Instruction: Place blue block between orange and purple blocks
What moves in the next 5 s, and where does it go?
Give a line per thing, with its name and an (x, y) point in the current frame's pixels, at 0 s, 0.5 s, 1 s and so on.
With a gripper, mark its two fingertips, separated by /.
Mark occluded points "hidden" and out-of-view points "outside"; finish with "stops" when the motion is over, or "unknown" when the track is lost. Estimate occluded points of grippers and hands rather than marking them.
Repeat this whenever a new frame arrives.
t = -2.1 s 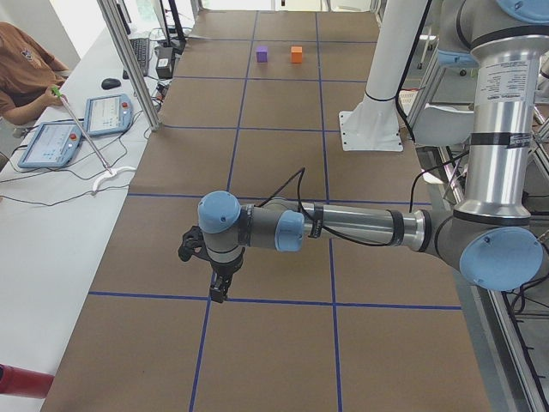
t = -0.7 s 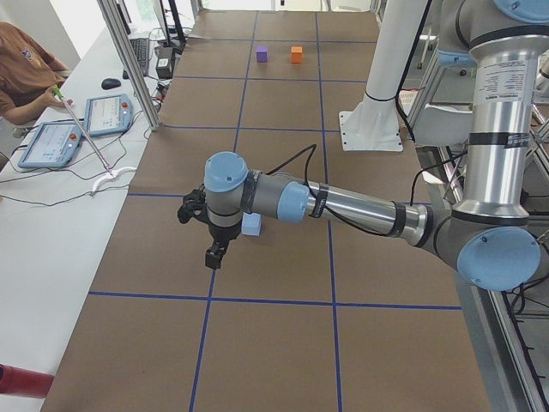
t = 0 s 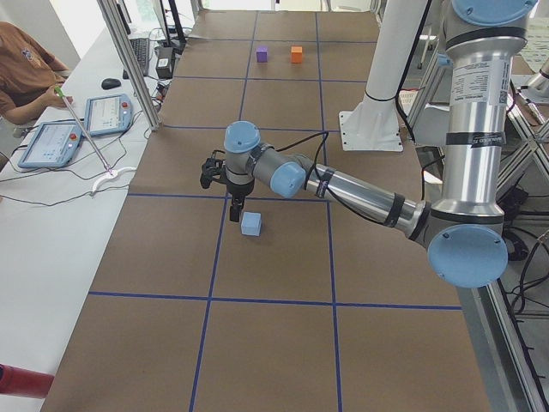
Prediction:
light blue block: (251, 224) (251, 224) (251, 224) (251, 224) (251, 224) (251, 224) (252, 221) (253, 218) (251, 201) (248, 170) (248, 141)
robot's left gripper: (235, 221)/(242, 198) (247, 215)/(250, 193) (250, 220)/(253, 200) (249, 228)/(253, 209) (247, 233)/(250, 213) (248, 232)/(252, 212) (248, 233)/(253, 214) (248, 232)/(251, 216) (250, 215)/(253, 203) (245, 177)/(247, 166) (249, 138)/(248, 129)

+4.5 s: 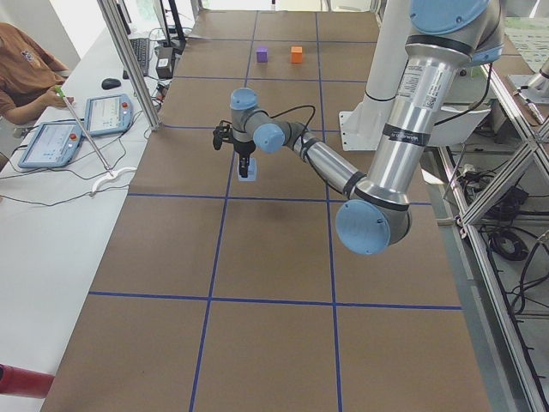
light blue block: (248, 170) (248, 141) (249, 115) (251, 119) (254, 123) stops
robot's left gripper: (245, 177)/(247, 166) (249, 138)/(248, 129) (248, 122)/(248, 114) (249, 125)/(249, 118) (252, 128)/(252, 121) (253, 129)/(253, 121) (249, 127)/(250, 114) (241, 127)/(244, 114) (236, 156)/(242, 141) (234, 181)/(242, 165) (230, 199)/(240, 181)
robot's right gripper: (273, 3)/outside (273, 4)/outside (273, 3)/outside (273, 3)/outside (273, 3)/outside (272, 3)/outside (269, 2)/outside (256, 3)/outside (245, 21)/(246, 16) (246, 51)/(247, 42) (250, 78)/(250, 68)

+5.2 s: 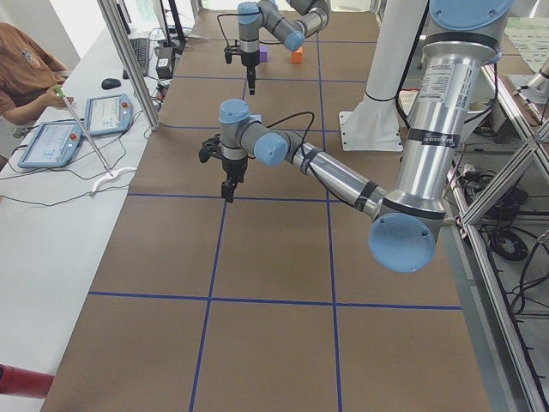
light blue block: (255, 124) (255, 124) (255, 124) (255, 124) (255, 124) (254, 113) (254, 88) (256, 62) (258, 36) (263, 32) (270, 36)
robot's left gripper: (230, 201)/(240, 183) (229, 202)/(240, 184) (229, 203)/(240, 185) (229, 203)/(240, 185) (229, 204)/(240, 186) (229, 204)/(239, 186) (226, 210)/(236, 190) (217, 241)/(228, 217) (214, 264)/(223, 238) (219, 272)/(227, 245) (218, 272)/(226, 245)
robot's right gripper: (251, 92)/(250, 81) (253, 113)/(252, 101) (254, 121)/(252, 109) (254, 126)/(252, 113) (254, 129)/(252, 117) (250, 121)/(249, 114) (253, 86)/(252, 79) (252, 58)/(251, 52) (254, 36)/(253, 31) (262, 28)/(262, 23) (269, 35)/(269, 31)

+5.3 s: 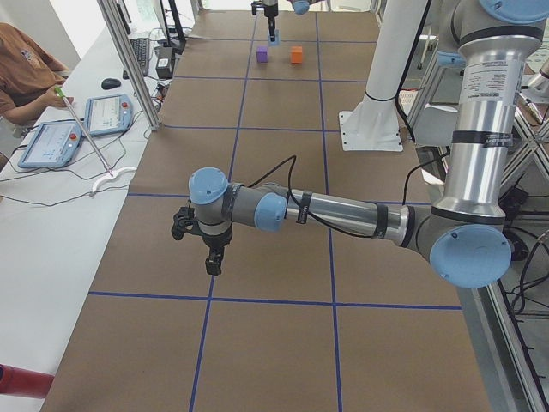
light blue block: (274, 38) (277, 45) (277, 48) (277, 51) stops
robot's left gripper: (218, 272)/(226, 245) (217, 271)/(225, 244) (216, 270)/(225, 243) (216, 270)/(225, 243) (216, 270)/(225, 243) (216, 269)/(225, 243) (216, 269)/(224, 242) (216, 269)/(224, 242) (216, 269)/(225, 242) (216, 277)/(226, 250) (224, 301)/(234, 271)
robot's right gripper: (272, 41)/(272, 36) (275, 47)/(275, 42) (277, 51)/(276, 46) (275, 55)/(275, 49) (276, 56)/(275, 51) (277, 57)/(276, 51) (277, 57)/(276, 47) (276, 45)/(276, 37) (267, 28)/(267, 20) (265, 16)/(265, 8) (273, 12)/(273, 6)

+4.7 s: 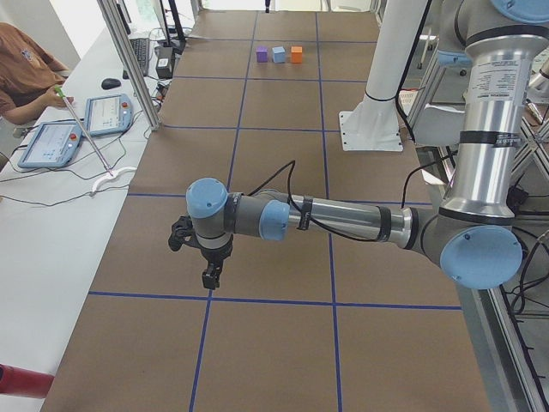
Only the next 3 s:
robot's left gripper: (216, 285)/(227, 257) (229, 306)/(239, 276) (232, 307)/(242, 276) stops
robot's right gripper: (267, 13)/(267, 6) (275, 11)/(276, 6) (276, 4)/outside stops

